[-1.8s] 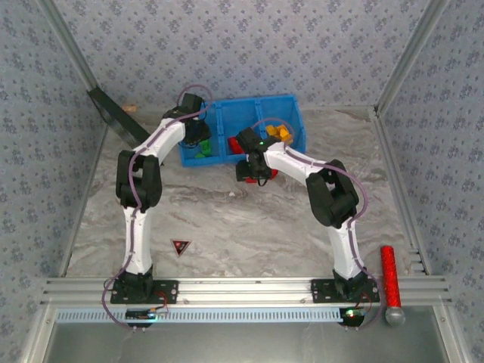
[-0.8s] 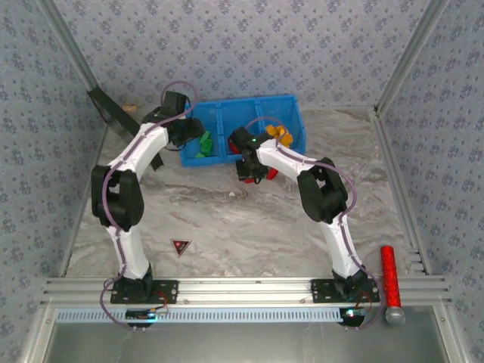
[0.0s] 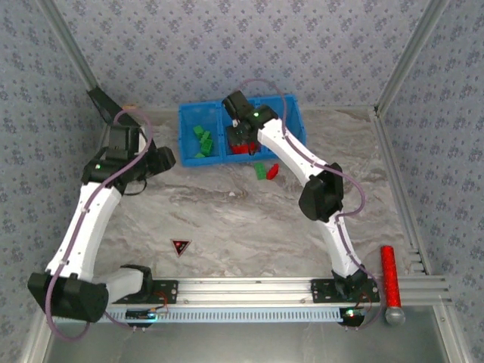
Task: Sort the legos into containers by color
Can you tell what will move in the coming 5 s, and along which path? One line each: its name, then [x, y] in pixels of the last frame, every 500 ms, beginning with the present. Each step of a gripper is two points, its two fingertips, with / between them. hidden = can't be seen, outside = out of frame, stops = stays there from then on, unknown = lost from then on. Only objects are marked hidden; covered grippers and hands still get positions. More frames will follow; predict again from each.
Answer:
green lego brick: [260, 171] [260, 171] [260, 171] [260, 171] [260, 171] [260, 171] [257, 173] [244, 181] [230, 190] [203, 158] [199, 141]
robot's left gripper: [152, 166]/[170, 158] [147, 184]/[166, 177] [164, 188]/[183, 182] [219, 181]/[238, 177] [243, 167]/[261, 163] [249, 163]/[267, 160] [248, 170]/[265, 167] [249, 173]/[257, 172] [227, 192]/[234, 191] [198, 146]/[206, 144] [187, 135]/[194, 133]
robot's right gripper: [237, 139]/[245, 137] [239, 134]/[246, 131] [244, 129]/[252, 125] [298, 135]/[311, 135] [317, 168]/[337, 174] [316, 170]/[337, 178] [316, 171]/[336, 180] [312, 170]/[331, 179] [298, 171]/[316, 179] [273, 162]/[293, 168] [264, 161]/[285, 165]

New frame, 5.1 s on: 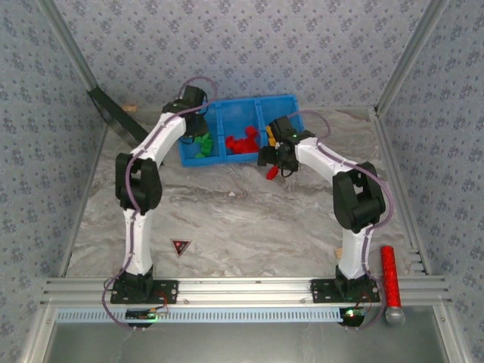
green lego brick: [199, 139] [200, 141] [194, 149] stops
rounded red lego brick: [272, 172] [272, 172] [274, 173] [279, 175] [277, 166] [251, 132] hidden hidden hidden [240, 132] [240, 132]
robot's left gripper: [191, 133]/[198, 131] [195, 136]/[202, 134] [192, 137]/[204, 134] [171, 120]/[187, 116] [140, 159]/[159, 155] [141, 181]/[160, 177] [147, 192]/[166, 188] [144, 195]/[165, 192] [143, 196]/[165, 191] [117, 194]/[145, 186] [127, 182]/[152, 176]
robot's right gripper: [264, 162]/[285, 166] [267, 169]/[286, 172] [271, 171]/[285, 174] [276, 173]/[283, 174] [274, 163]/[280, 163] [249, 125]/[255, 124] [237, 134]/[242, 132] [232, 133]/[238, 129] [232, 130]/[248, 121] [267, 148]/[296, 135] [307, 178]/[338, 175]

